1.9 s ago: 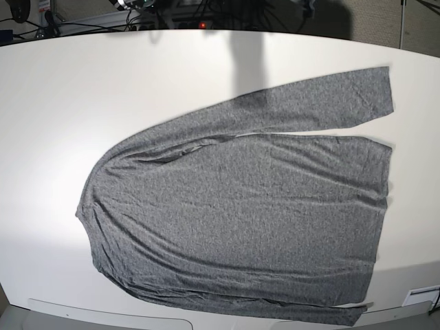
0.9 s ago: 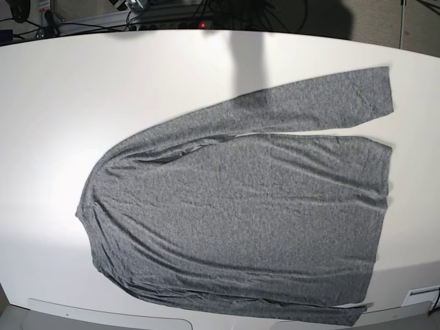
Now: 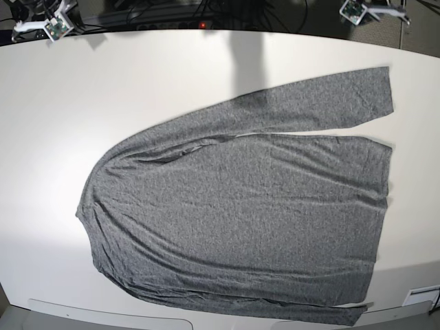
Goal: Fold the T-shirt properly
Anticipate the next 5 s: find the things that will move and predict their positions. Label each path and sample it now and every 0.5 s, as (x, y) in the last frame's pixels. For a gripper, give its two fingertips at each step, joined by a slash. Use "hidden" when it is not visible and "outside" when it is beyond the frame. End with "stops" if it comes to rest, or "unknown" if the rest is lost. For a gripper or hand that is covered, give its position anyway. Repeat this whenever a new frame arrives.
grey long-sleeved T-shirt: (248, 207) (248, 207) (248, 207) (246, 210) (246, 210) (246, 210) (246, 210) (246, 210) (247, 210) (241, 218) (242, 224)
robot's left gripper: (349, 25)/(341, 19) (350, 78)/(342, 64) (353, 77)/(348, 64) (355, 77)/(354, 74) (346, 74)/(346, 74) (343, 74)/(343, 73) (343, 74)/(342, 73) (343, 73)/(342, 73) (341, 73)/(341, 73) (352, 121)/(352, 120) (371, 173)/(371, 172)
robot's right gripper: (89, 27)/(88, 27) (92, 32)/(76, 54) (92, 37)/(76, 58) (93, 40)/(76, 62) (94, 65)/(80, 87) (130, 82)/(123, 104) (131, 114)/(127, 135) (134, 125)/(133, 146) (141, 135)/(141, 136) (122, 160)/(122, 160) (127, 167)/(127, 168)

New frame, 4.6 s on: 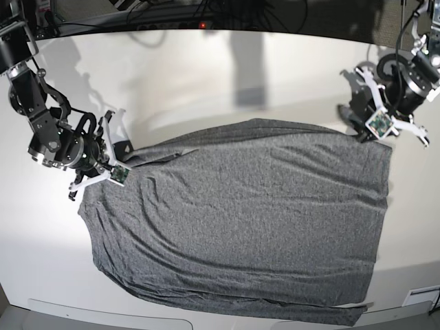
robot's left gripper: (359, 136)/(358, 136) (375, 177)/(375, 177) (379, 181)/(378, 181) (388, 182)/(375, 174) (376, 146)/(366, 132) (374, 143)/(366, 128) (368, 154)/(361, 140) (365, 144)/(364, 143) stops
robot's right gripper: (120, 162)/(120, 163) (130, 170)/(130, 170) (137, 185)/(136, 185) (141, 194)/(131, 207) (142, 185)/(133, 198) (143, 177)/(133, 189) (139, 173)/(130, 186) (150, 170)/(140, 184) (142, 155)/(127, 174) (148, 153)/(140, 177) (150, 160)/(149, 164)

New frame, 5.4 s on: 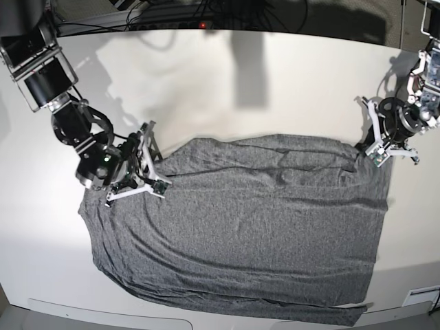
grey long-sleeved T-shirt: (243, 226) (244, 236) (245, 245) (247, 247) (247, 247) (247, 247) (246, 247) (241, 243) (231, 231) stops
robot's left gripper: (362, 145)/(362, 144) (386, 178)/(385, 177) (376, 208)/(375, 208) (378, 213)/(377, 212) (386, 220)/(373, 215) (372, 207)/(372, 207) (362, 195)/(362, 195) (353, 174)/(353, 174) (352, 136)/(352, 136) (358, 193)/(358, 193) (352, 186)/(352, 186)
robot's right gripper: (150, 162)/(150, 163) (133, 187)/(133, 188) (139, 212)/(139, 213) (143, 222)/(143, 222) (141, 234)/(130, 243) (140, 219)/(139, 219) (140, 208)/(140, 208) (129, 186)/(128, 186) (128, 139)/(128, 139) stops

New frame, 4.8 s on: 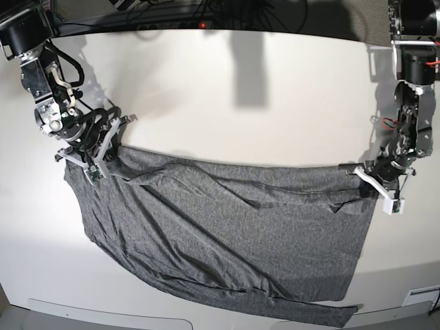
grey long-sleeved T-shirt: (229, 230) (230, 228) (236, 203) (233, 165) (225, 142) (222, 139) stops
robot's left gripper: (361, 194)/(361, 194) (350, 169)/(350, 169) (364, 117)/(363, 117) (373, 75)/(373, 75) (368, 56)/(368, 56) (368, 57)/(368, 57) (367, 93)/(367, 93) (389, 182)/(376, 179) (376, 210)/(367, 212) (356, 210)/(346, 210) (343, 208)/(343, 208)
robot's right gripper: (125, 141)/(125, 141) (125, 138)/(125, 139) (134, 117)/(134, 117) (111, 71)/(111, 71) (99, 52)/(99, 52) (99, 47)/(99, 48) (77, 75)/(69, 80) (90, 140)/(75, 147) (90, 152)/(75, 159) stops

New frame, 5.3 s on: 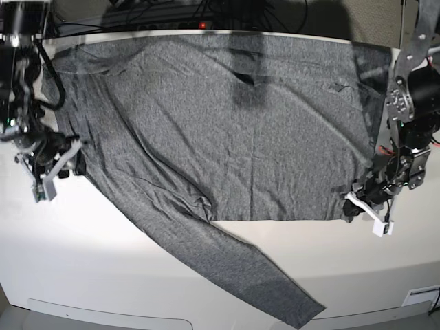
grey long-sleeved T-shirt: (219, 137) (219, 137) (219, 137) (219, 137) (217, 138) (215, 139) (213, 136) (209, 122) (205, 111) stops
robot's left gripper: (344, 210)/(343, 210) (343, 209)/(342, 209) (343, 208)/(343, 208) (343, 207)/(342, 207) (341, 208)/(340, 208) (348, 220)/(348, 221) (356, 204)/(356, 204) (362, 150)/(362, 150) (389, 120)/(388, 120) (397, 115)/(380, 109) (402, 126)/(384, 120)
robot's right gripper: (91, 179)/(77, 184) (129, 222)/(114, 226) (143, 217)/(128, 224) (138, 211)/(137, 211) (128, 217)/(127, 217) (116, 233)/(116, 233) (111, 204)/(110, 204) (88, 161)/(87, 161) (65, 114)/(65, 114) (76, 101)/(58, 105) (120, 166)/(100, 173)

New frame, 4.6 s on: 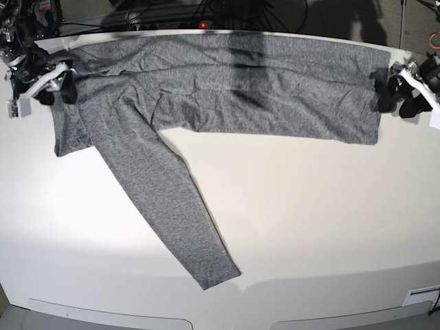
grey long-sleeved T-shirt: (204, 111) (204, 111) (204, 111) (204, 111) (204, 111) (206, 109) (211, 101) (214, 93) (212, 89) stops
robot's left gripper: (398, 116)/(380, 109) (402, 126)/(383, 120) (386, 121)/(368, 117) (387, 122)/(369, 118) (387, 121)/(369, 116) (389, 122)/(370, 118) (389, 122)/(370, 117) (390, 119)/(371, 114) (390, 119)/(371, 114) (390, 119)/(371, 114) (364, 122)/(347, 116)
robot's right gripper: (74, 109)/(55, 113) (137, 181)/(118, 188) (150, 224)/(132, 228) (152, 214)/(134, 217) (154, 209)/(153, 209) (162, 223)/(161, 223) (209, 191)/(209, 191) (253, 125)/(252, 126) (282, 78)/(282, 79) (311, 60)/(299, 87) (245, 135)/(226, 157)

